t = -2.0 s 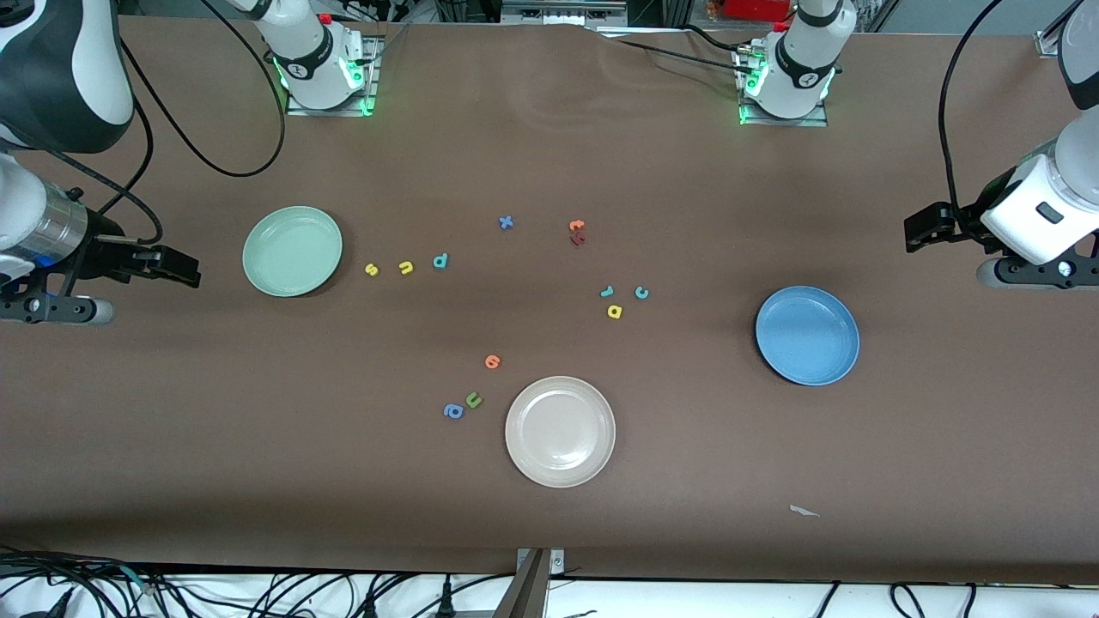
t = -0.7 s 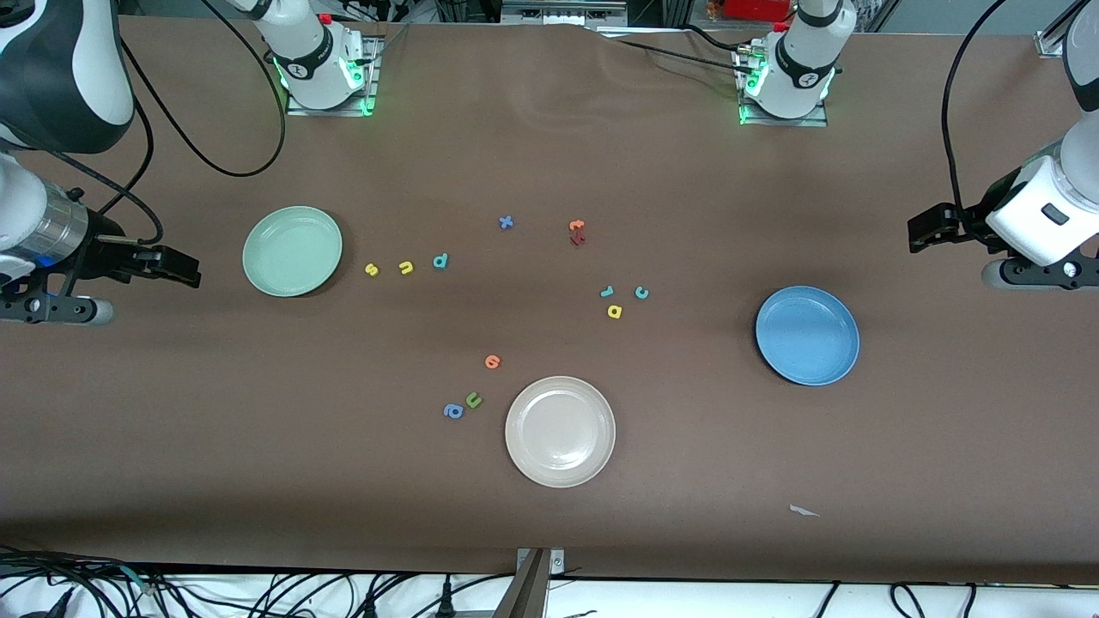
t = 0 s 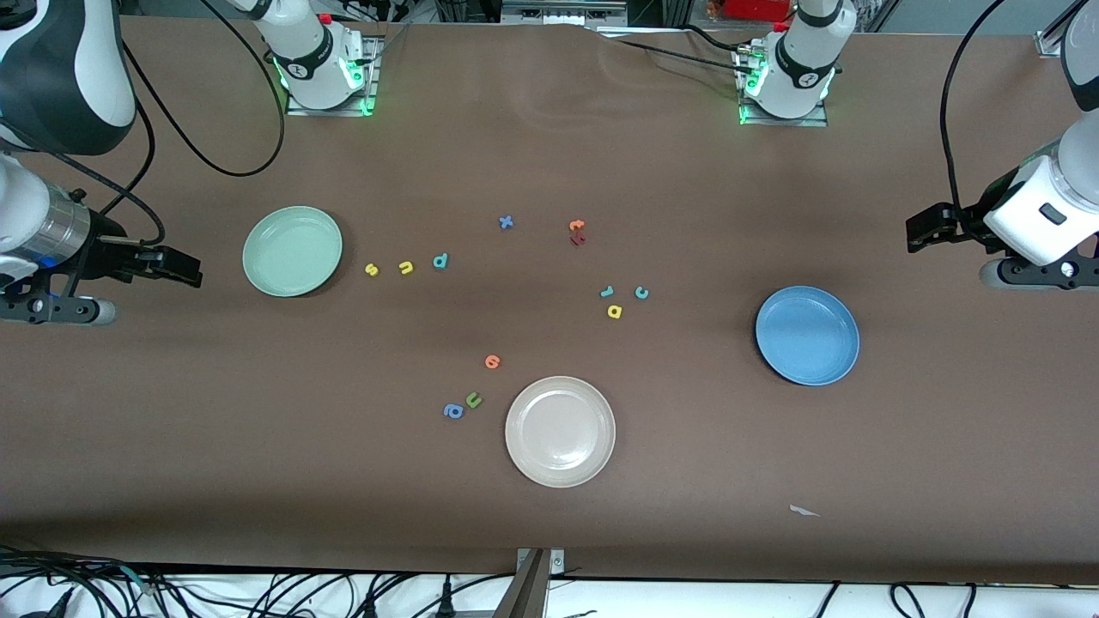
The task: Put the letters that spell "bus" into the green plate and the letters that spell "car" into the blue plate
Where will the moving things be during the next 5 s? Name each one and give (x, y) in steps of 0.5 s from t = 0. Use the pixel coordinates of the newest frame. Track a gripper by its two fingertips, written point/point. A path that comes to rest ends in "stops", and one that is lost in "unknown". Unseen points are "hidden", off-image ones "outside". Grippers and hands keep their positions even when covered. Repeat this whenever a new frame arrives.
robot's left gripper: (911, 245)/(983, 246) (911, 245)/(983, 246) (911, 245)/(982, 246) (909, 245)/(980, 246) (908, 245)/(979, 246) (908, 245)/(979, 246) (902, 245)/(972, 246) (769, 282)/(827, 277) (668, 279)/(717, 273) (633, 281)/(678, 278) (628, 288)/(671, 284)
robot's right gripper: (136, 277)/(198, 281) (139, 277)/(202, 281) (143, 279)/(205, 283) (147, 282)/(208, 285) (148, 282)/(210, 286) (149, 282)/(210, 285) (179, 280)/(238, 285) (251, 269)/(305, 283) (267, 257)/(317, 279) (317, 268)/(357, 293) (351, 267)/(385, 290)

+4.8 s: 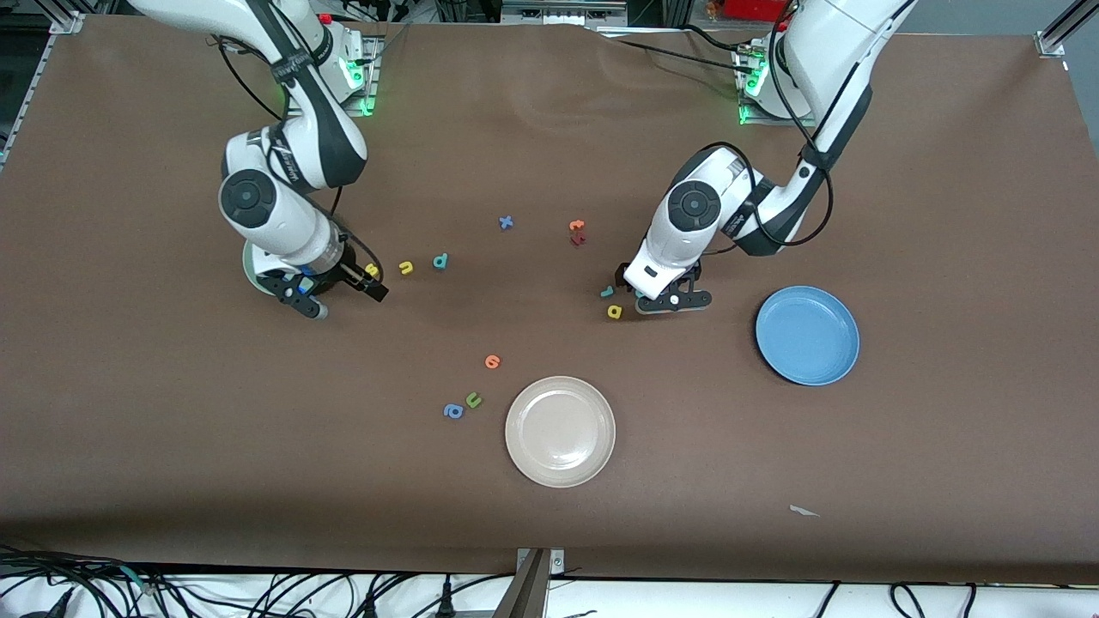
robot's left gripper: (629, 287)/(673, 283) (624, 288)/(663, 284) (622, 286)/(653, 282) (624, 285)/(647, 282) (625, 287)/(642, 284) (627, 289)/(645, 286) (629, 292)/(648, 289) (632, 293)/(645, 291) (637, 303)/(650, 301) (720, 333)/(734, 331) (782, 333)/(798, 333)
robot's right gripper: (345, 271)/(381, 294) (354, 261)/(386, 284) (361, 261)/(387, 280) (363, 257)/(387, 276) (366, 261)/(387, 276) (373, 267)/(382, 274) (371, 267)/(381, 274) (342, 249)/(353, 256) (272, 248)/(284, 254) (257, 249)/(279, 259) (271, 241)/(311, 261)

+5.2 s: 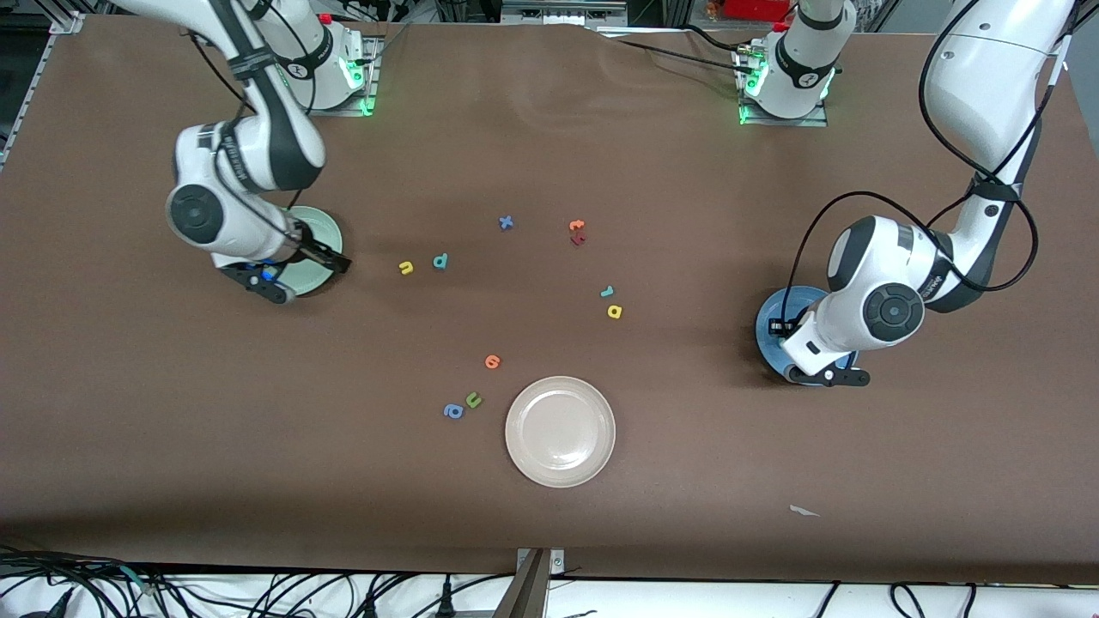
yellow letter u: (405, 268) hidden hidden hidden hidden hidden hidden hidden hidden (295, 251) (295, 251)
yellow letter a: (615, 311) hidden hidden hidden hidden hidden hidden hidden hidden hidden (802, 338)
robot's left gripper: (779, 332)/(801, 333) (717, 329)/(763, 326) (624, 313)/(666, 304) (596, 309)/(637, 299) (597, 314)/(632, 305) (605, 315)/(620, 311) (616, 318)/(630, 314) (708, 331)/(724, 329) (780, 333)/(797, 333) (761, 331)/(798, 334) (652, 325)/(697, 314)
robot's right gripper: (304, 239)/(343, 261) (370, 251)/(400, 279) (394, 254)/(419, 280) (400, 259)/(418, 278) (406, 265)/(414, 273) (376, 244)/(384, 252) (299, 241)/(309, 248) (280, 237)/(298, 248) (306, 230)/(342, 254) (380, 232)/(414, 256) (426, 242)/(463, 251)

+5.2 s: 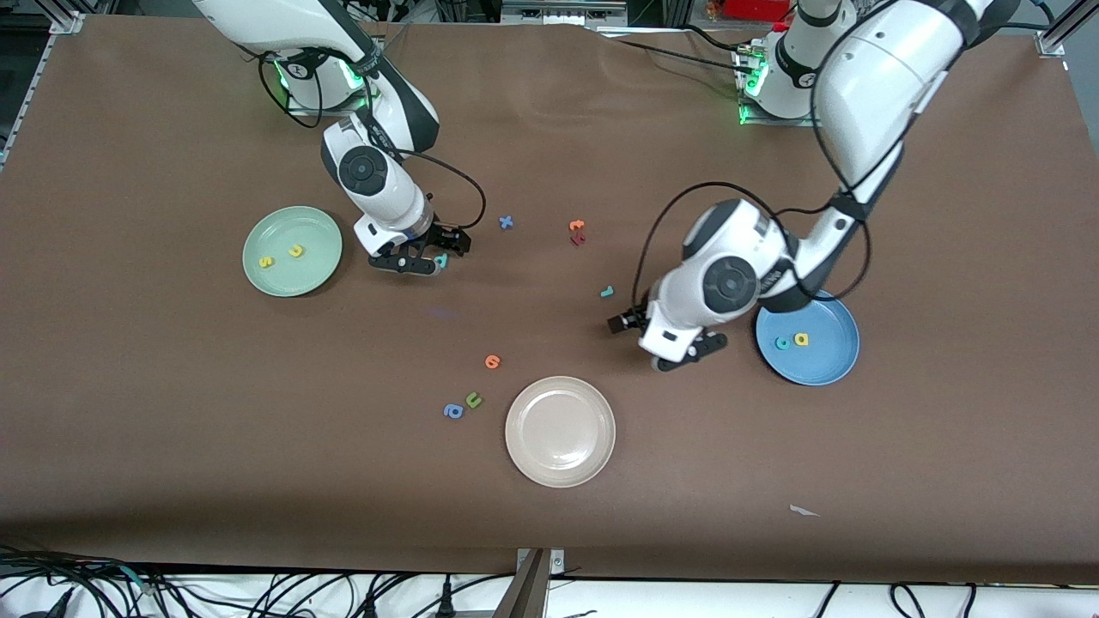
teal letter b: (440, 261) (440, 261) (440, 261) (440, 261) (439, 261) (436, 261) (408, 257) (348, 243) (312, 232) hidden hidden
robot's left gripper: (618, 323)/(659, 306) (593, 309)/(629, 286) (585, 302)/(618, 280) (587, 301)/(614, 282) (589, 298)/(607, 285) (591, 297)/(605, 287) (590, 299)/(607, 287) (592, 301)/(608, 288) stops
robot's right gripper: (423, 247)/(461, 251) (418, 252)/(454, 254) (420, 251)/(455, 253) (418, 255)/(448, 257) (420, 255)/(449, 260) (430, 258)/(442, 260) (420, 255)/(432, 258) (334, 231)/(347, 235) (291, 227)/(304, 230) (298, 228)/(315, 232) (250, 223)/(296, 234)

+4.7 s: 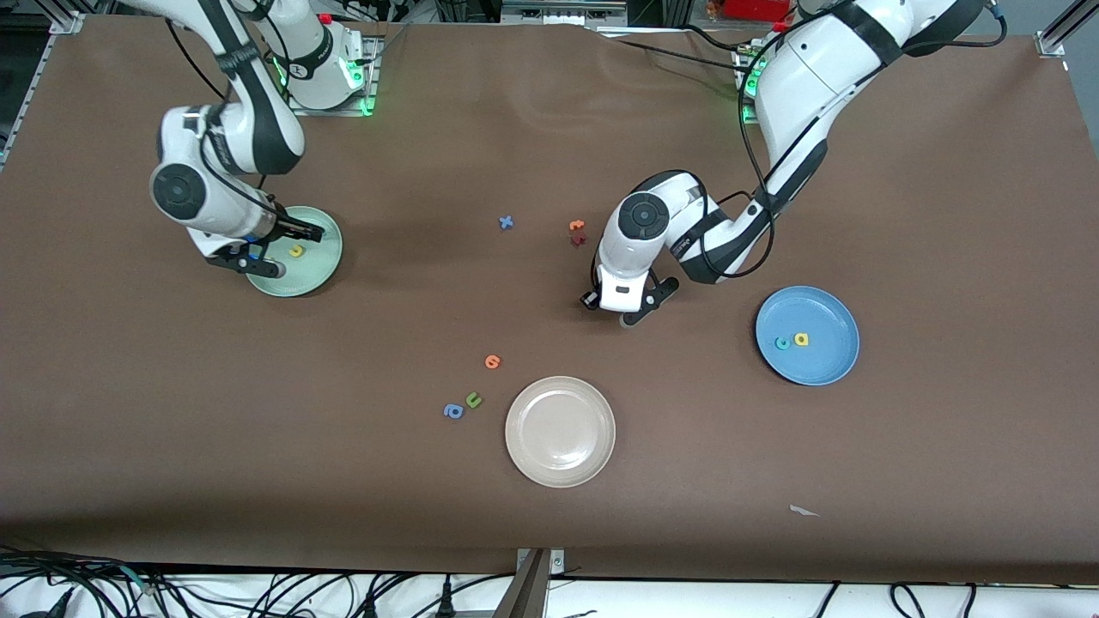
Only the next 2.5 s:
robot's left gripper: (597, 303)/(608, 295) (617, 311)/(628, 303) (713, 338)/(727, 331) (791, 342)/(810, 341) (797, 346)/(847, 346) (842, 334)/(895, 332)
robot's right gripper: (282, 228)/(314, 236) (213, 217)/(264, 228) (152, 227)/(211, 240) (141, 252)/(203, 265) stops

